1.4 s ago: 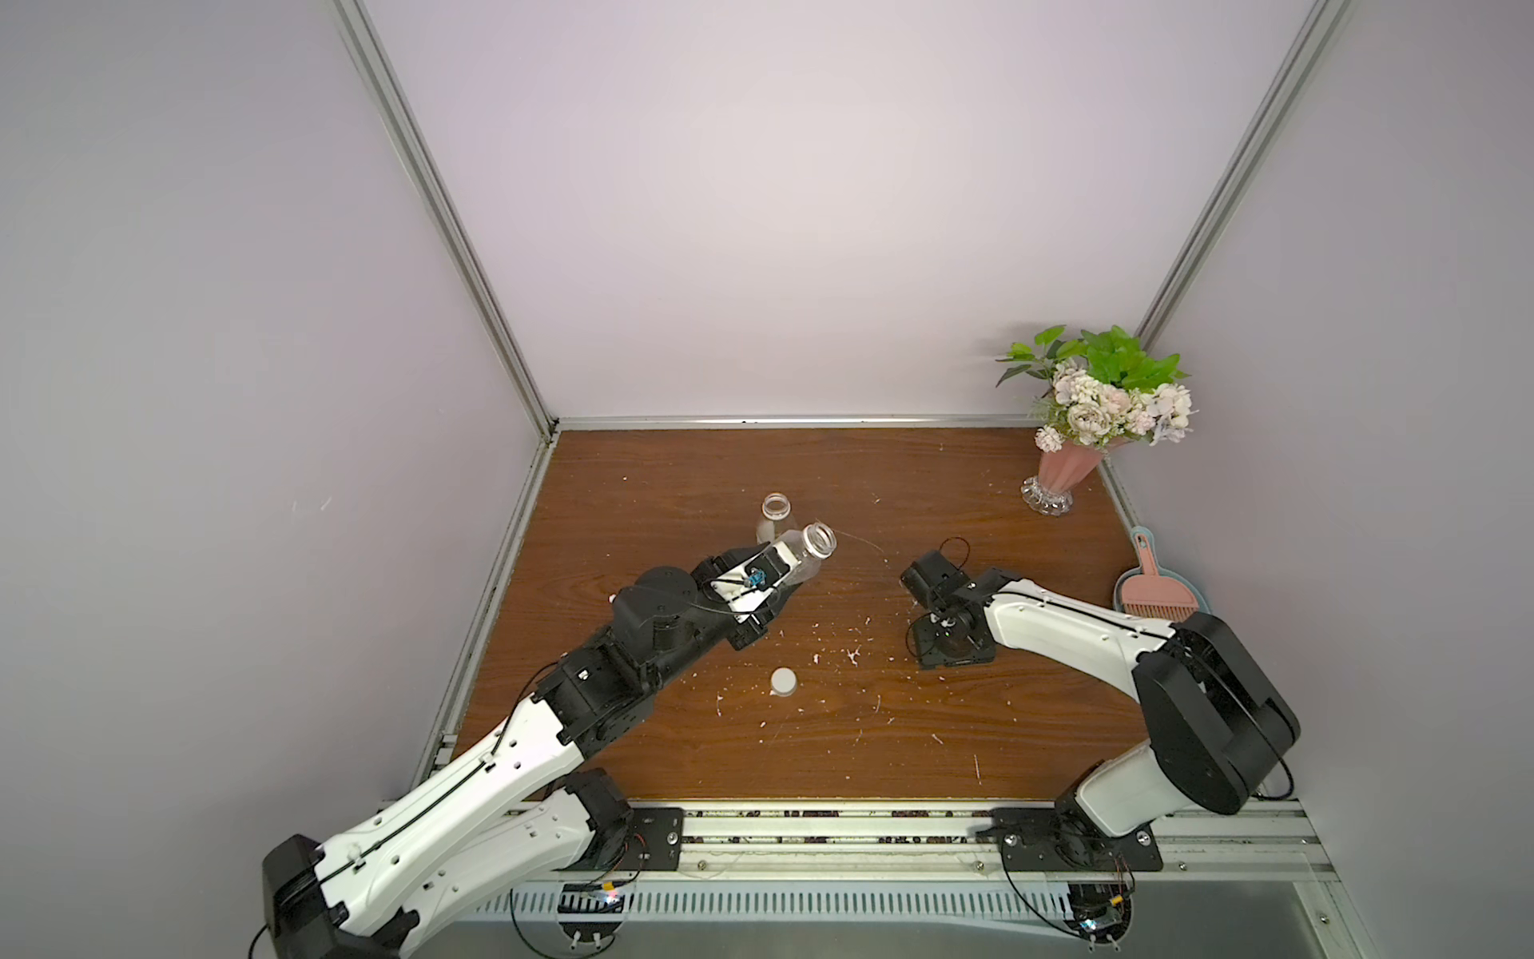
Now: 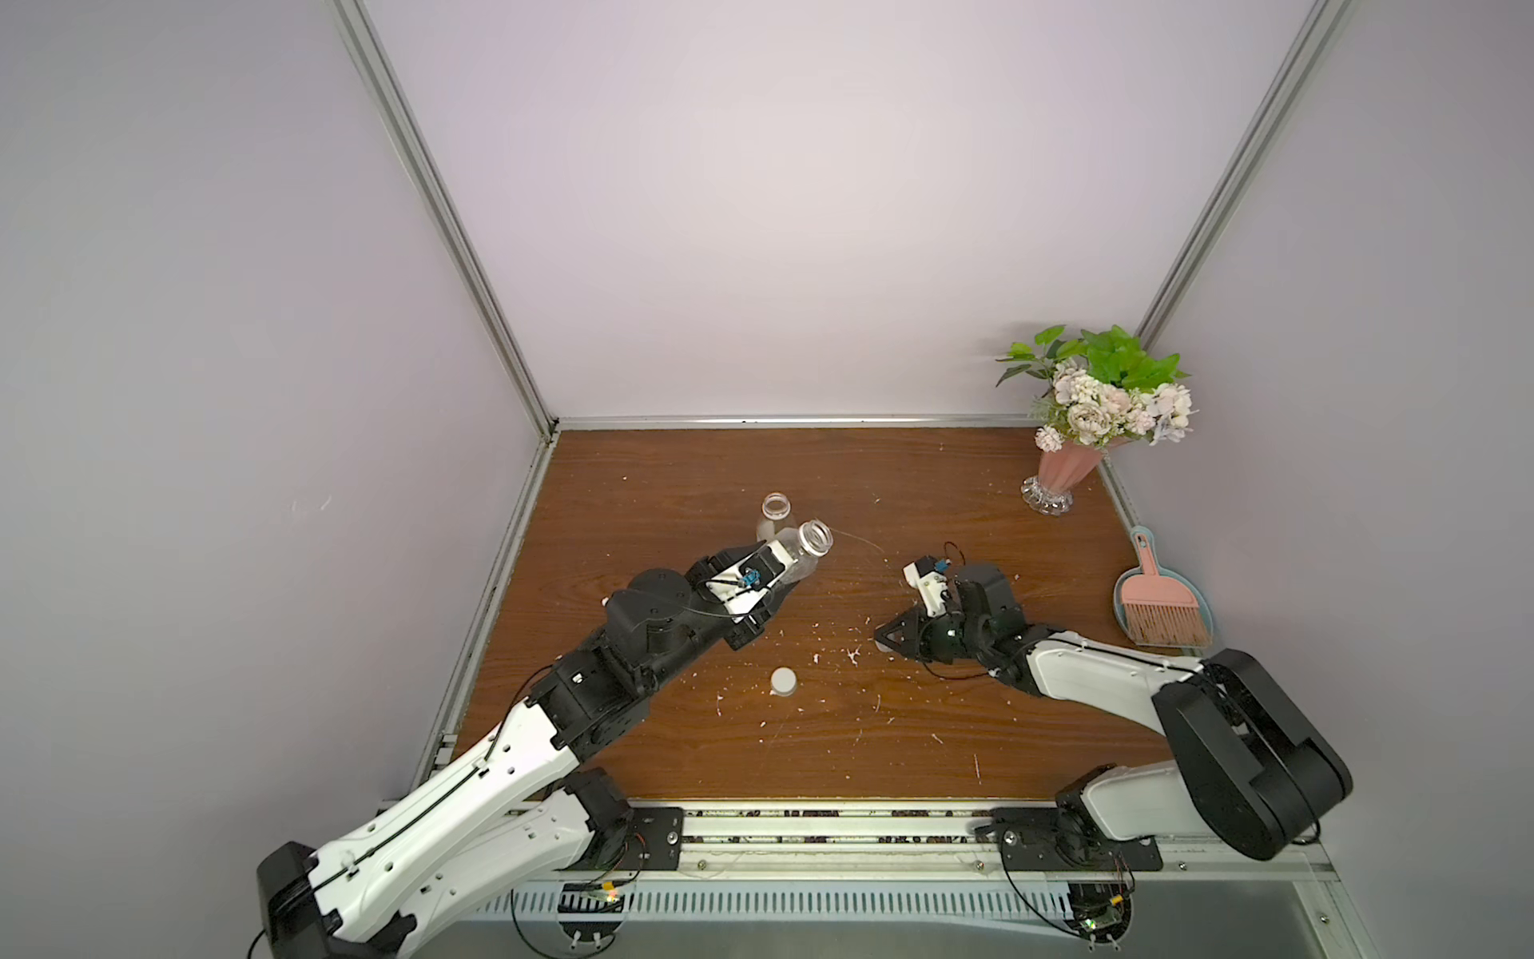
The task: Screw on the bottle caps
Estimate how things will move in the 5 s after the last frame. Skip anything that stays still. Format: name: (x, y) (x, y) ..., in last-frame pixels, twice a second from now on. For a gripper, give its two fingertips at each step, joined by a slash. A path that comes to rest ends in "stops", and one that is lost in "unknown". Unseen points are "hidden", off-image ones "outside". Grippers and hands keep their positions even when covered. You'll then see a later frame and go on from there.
robot's right gripper: (875, 636)/(876, 636) (858, 630)/(859, 636) (858, 622)/(863, 630) (874, 643)/(882, 651) (887, 619)/(905, 619) (862, 654)/(896, 633) (849, 658)/(882, 633) (846, 647)/(861, 637) (865, 640)/(880, 636) (864, 637)/(893, 631) (880, 641)/(901, 635)

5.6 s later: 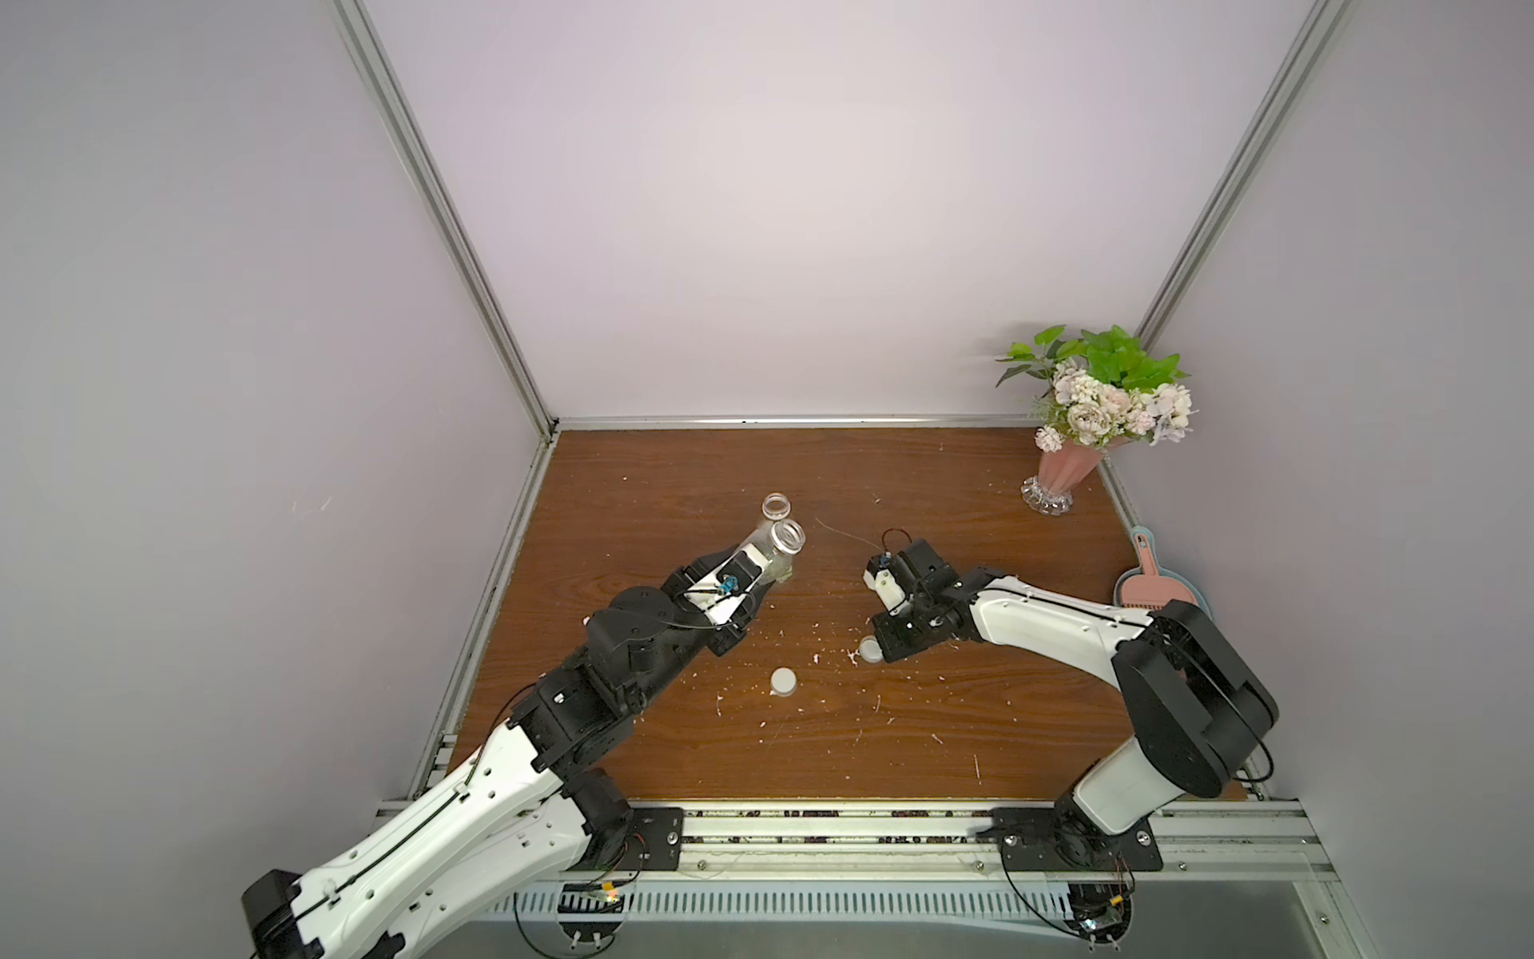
white bottle cap: (870, 650) (870, 643) (865, 638) (860, 635) (856, 633) (856, 633) (844, 621) stops
robot's right gripper: (881, 641)/(881, 641) (876, 639)/(893, 633) (877, 631)/(877, 631) (878, 642)/(878, 642) (880, 640)/(880, 640) (866, 622)/(866, 622) (872, 637)/(872, 637) (884, 630)/(884, 630) (858, 610)/(858, 610) (851, 617)/(851, 617) (854, 625)/(854, 625)

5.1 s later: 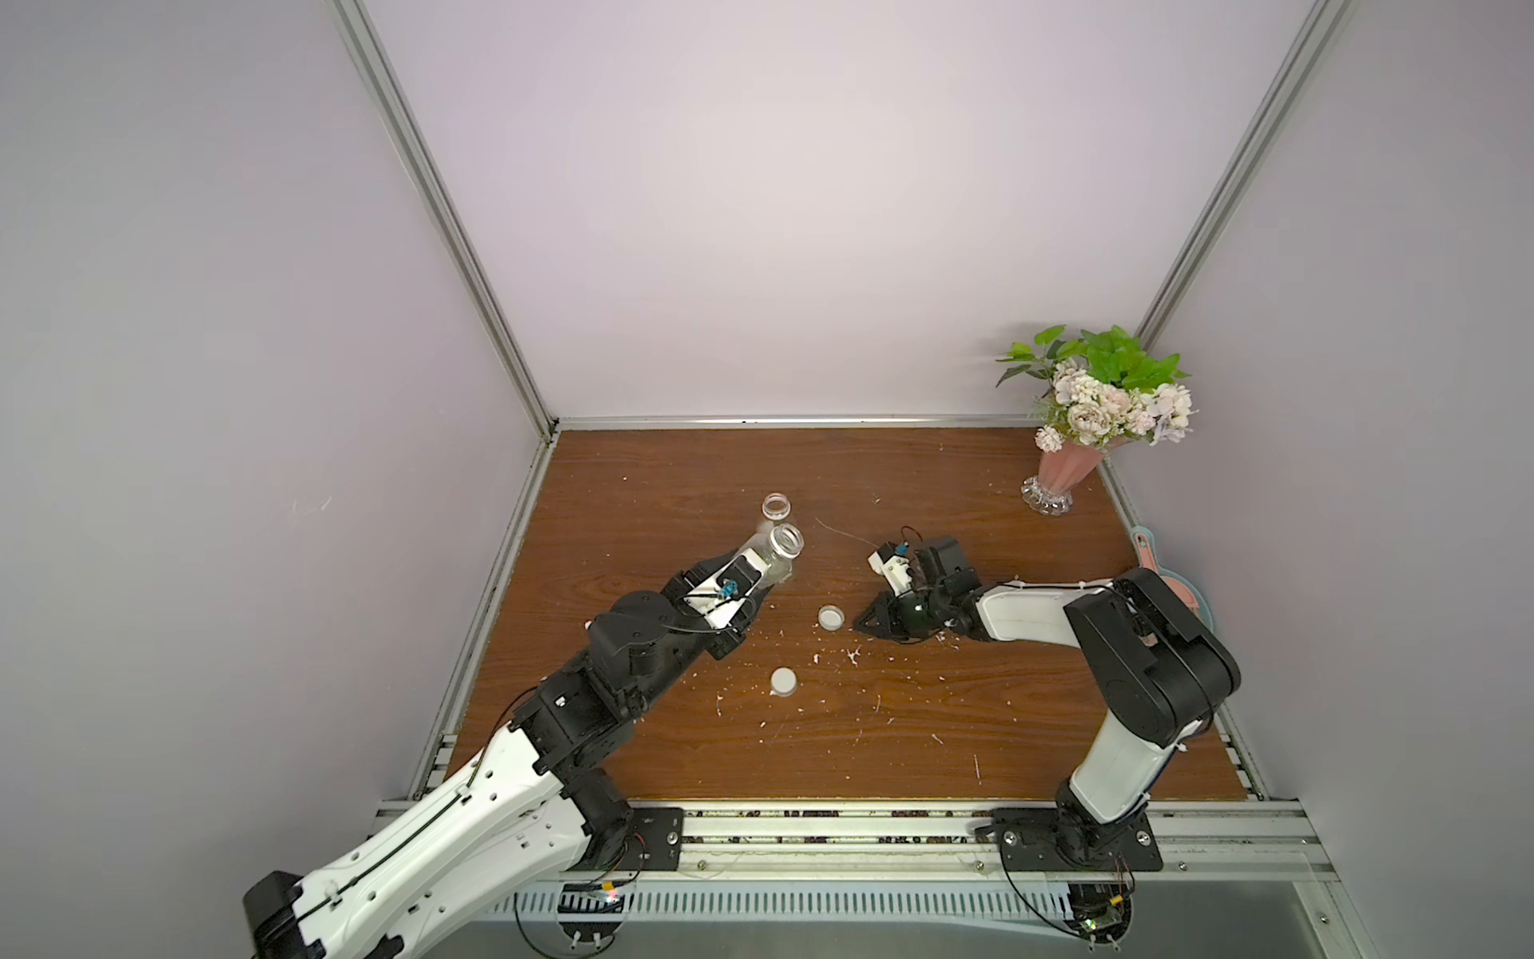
clear plastic bottle: (753, 573) (753, 573) (753, 573) (750, 573) (733, 569) (704, 562) (699, 565) (695, 568) (696, 568) stops
robot's left gripper: (740, 554)/(764, 578) (740, 554)/(764, 577) (740, 554)/(764, 578) (739, 554)/(764, 578) (724, 549)/(751, 572) (694, 544)/(724, 565) (688, 548)/(719, 568) (687, 549)/(718, 568) (688, 549)/(718, 568) (689, 550)/(719, 569) (700, 551)/(729, 571)
robot's right gripper: (854, 626)/(854, 626) (851, 604)/(851, 604) (840, 620)/(840, 620) (849, 632)/(849, 632) (824, 591)/(848, 582) (806, 628)/(835, 608) (800, 641)/(829, 618) (805, 638)/(827, 620) (815, 640)/(832, 626) (837, 655)/(853, 642) (883, 654)/(905, 643)

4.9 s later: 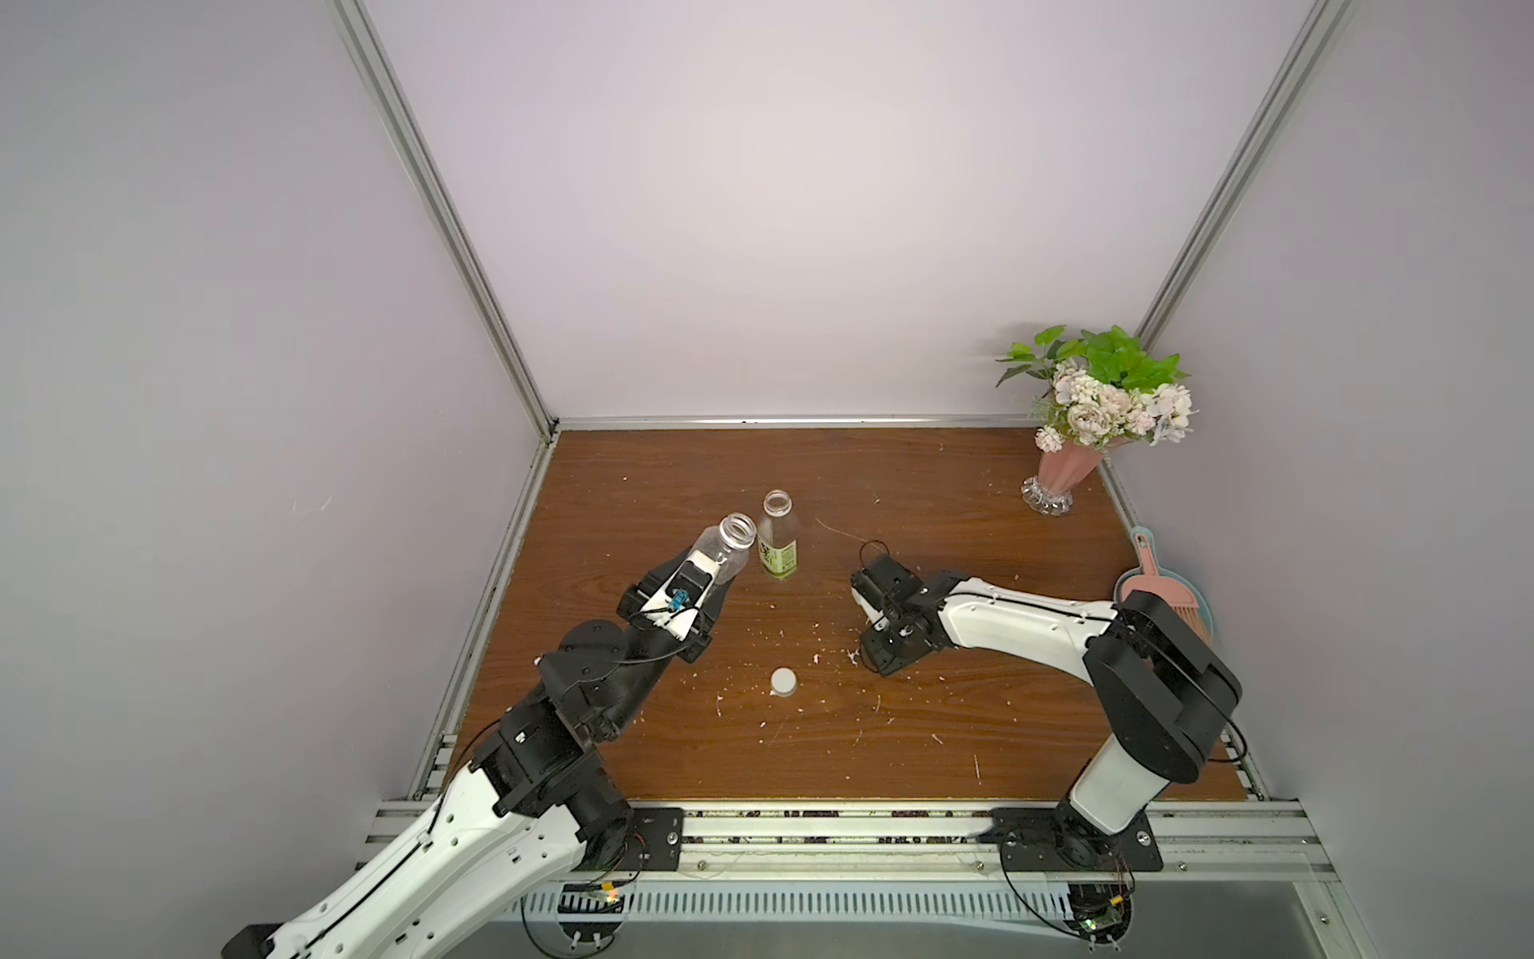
clear plastic bottle: (705, 568) (720, 568) (726, 568) (726, 568) (726, 568) (753, 575) (789, 586) (812, 598) (819, 606) stops
white bottle cap: hidden hidden hidden hidden hidden (894, 554) (900, 541) (892, 560) (885, 581) (881, 588) (877, 592)
robot's left gripper: (697, 550)/(726, 570) (717, 552)/(743, 573) (718, 551)/(745, 571) (718, 551)/(744, 571) (717, 551)/(744, 571) (744, 561)/(768, 584) (791, 570)/(808, 598) (815, 583)/(828, 614) (826, 593)/(837, 625) stops
robot's right gripper: (876, 656)/(897, 645) (886, 649)/(915, 637) (886, 646)/(916, 634) (887, 648)/(912, 639) (888, 649)/(908, 641) (884, 591)/(904, 583) (895, 532)/(911, 514) (889, 576)/(896, 550) (887, 601)/(889, 573) stops

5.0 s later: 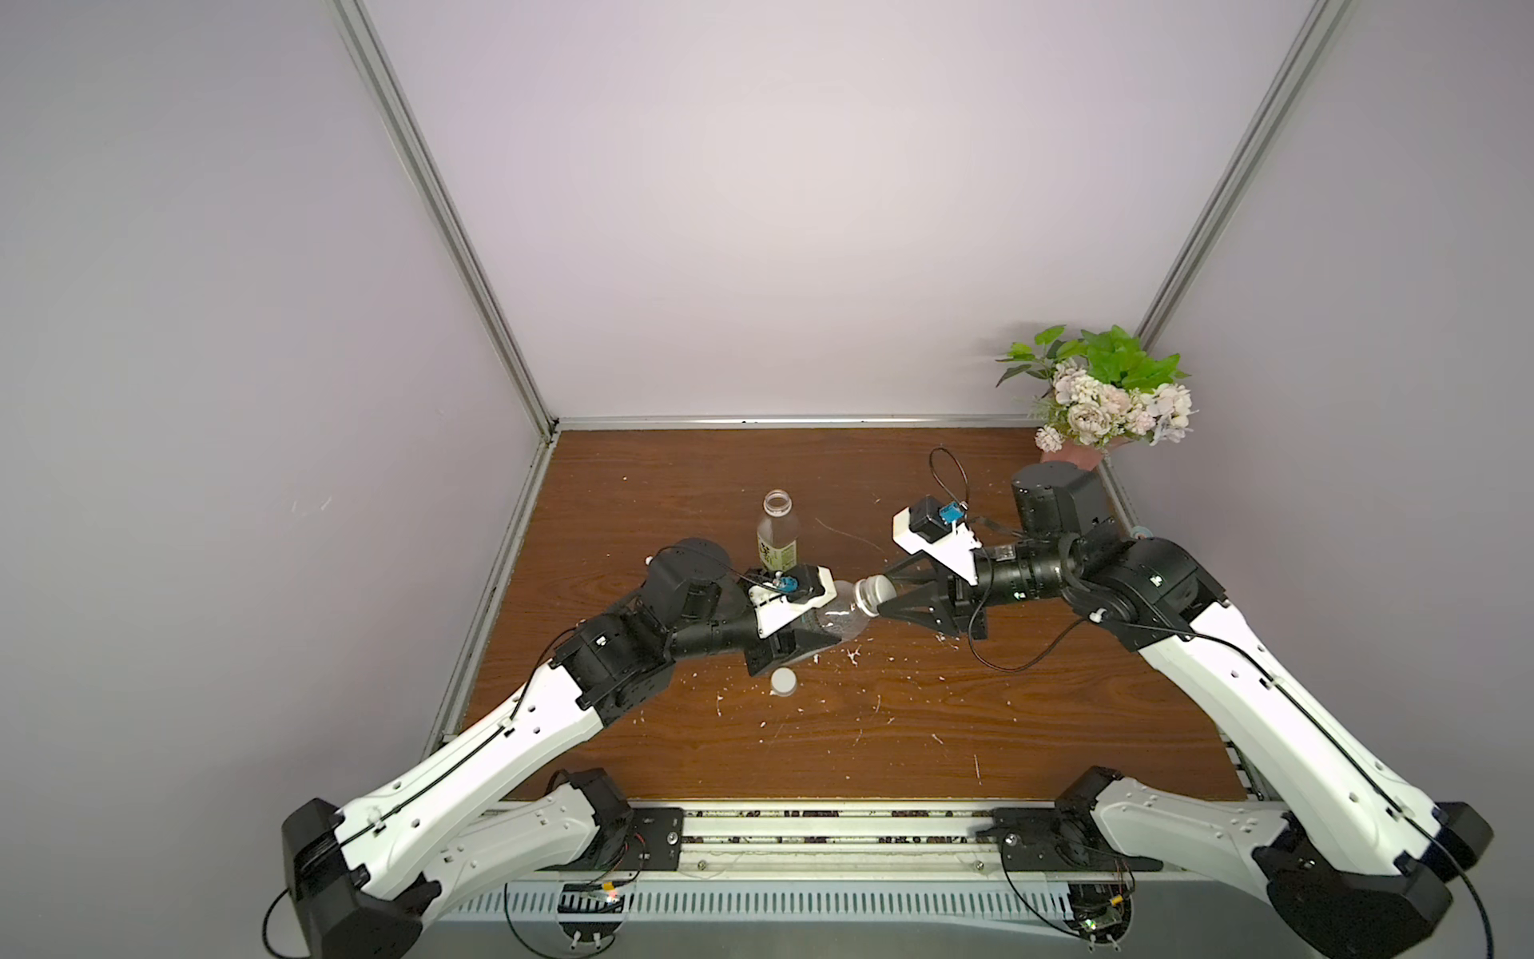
clear plastic bottle: (817, 614) (816, 620) (815, 626) (813, 629) (805, 627) (791, 613) (775, 589) (757, 564) (751, 542) (758, 536) (799, 568)
white bottle cap: (877, 592) (875, 599) (872, 605) (866, 609) (854, 607) (837, 592) (820, 571) (808, 550) (803, 524) (813, 520) (848, 553)
robot's left gripper: (825, 598)/(835, 632) (824, 607)/(833, 640) (823, 609)/(831, 643) (817, 612)/(827, 645) (807, 612)/(817, 644) (792, 602)/(805, 632) (774, 570)/(789, 598) (760, 548)/(775, 573) (751, 520)/(771, 542) (760, 523)/(781, 545) (796, 542)/(814, 570)
robot's right gripper: (881, 603)/(883, 576) (880, 609)/(881, 583) (878, 612)/(878, 585) (870, 615)/(870, 591) (856, 619)/(860, 597) (838, 608)/(844, 594) (817, 572)/(824, 574) (807, 548)/(813, 560) (806, 518)/(807, 533) (819, 517)/(820, 531) (850, 505)/(859, 510)

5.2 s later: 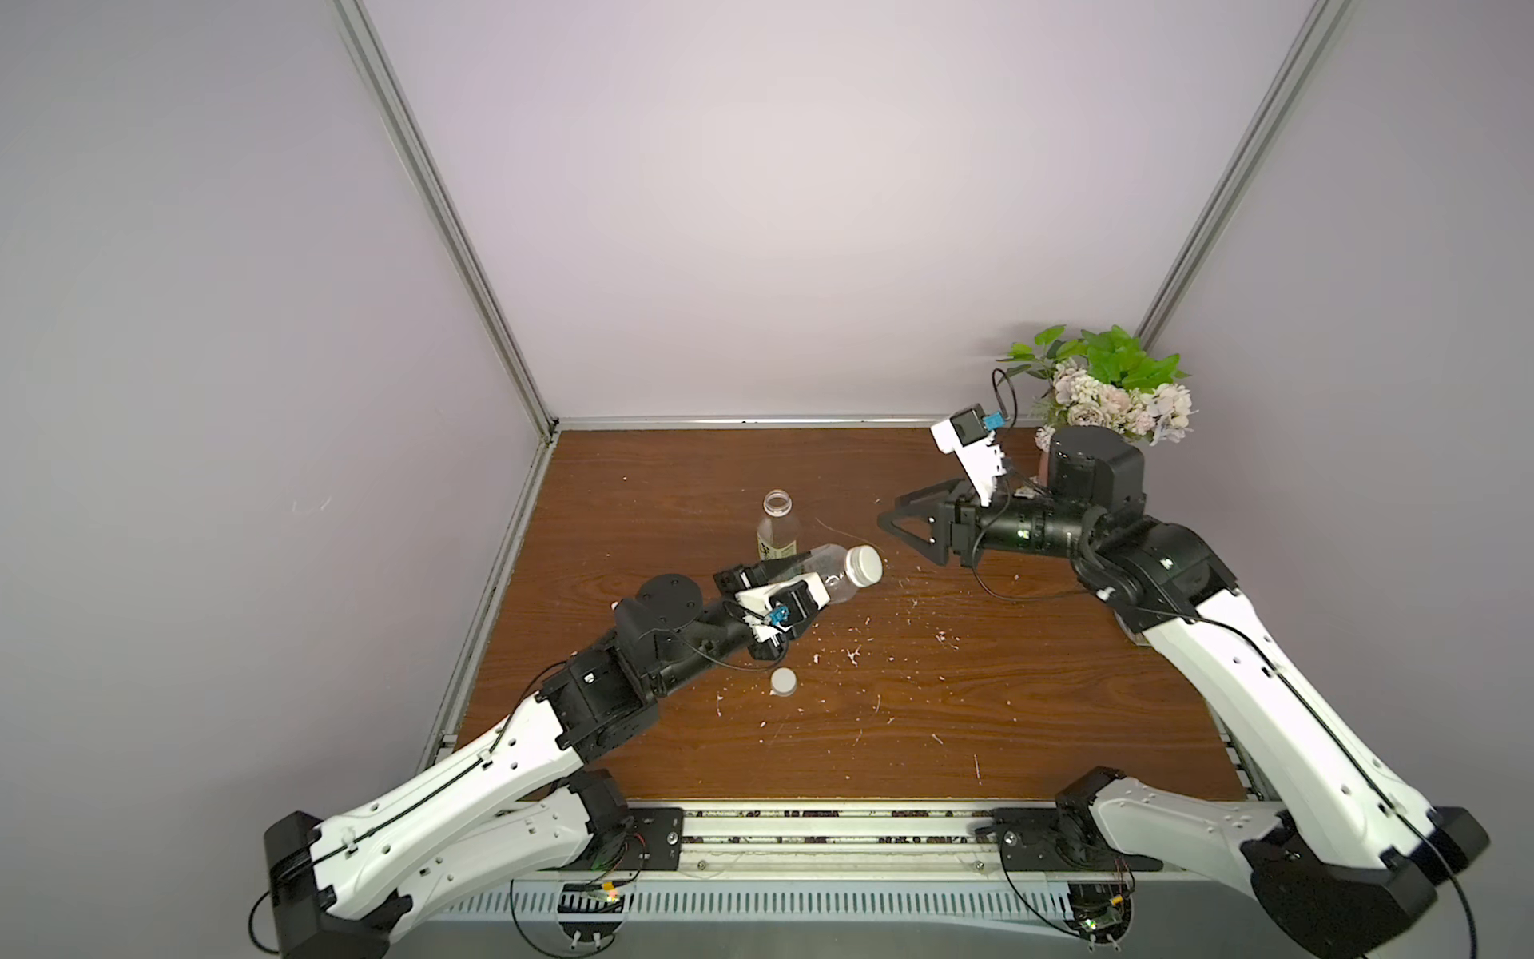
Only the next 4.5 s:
clear plastic bottle: (815, 580) (830, 636) (840, 647) (841, 647) (838, 643) (825, 629) (802, 603) (790, 570) (799, 566) (827, 566)
white bottle cap: (863, 566) (881, 631) (892, 639) (894, 642) (890, 636) (875, 619) (849, 591) (836, 558) (847, 551) (865, 539)
robot's left gripper: (810, 558)/(826, 590) (830, 621)/(838, 656) (843, 628)/(848, 664) (843, 629)/(848, 665) (843, 628)/(848, 664) (829, 611)/(838, 646) (803, 582)/(816, 611) (785, 546)/(802, 571) (799, 543)/(817, 571) (827, 543)/(847, 571)
robot's right gripper: (881, 518)/(895, 503) (925, 625)/(930, 575) (902, 654)/(900, 601) (896, 666)/(890, 612) (894, 655)/(891, 623) (875, 635)/(878, 607) (840, 594)/(850, 582) (831, 542)/(837, 544) (866, 530)/(881, 516) (943, 496)/(984, 488)

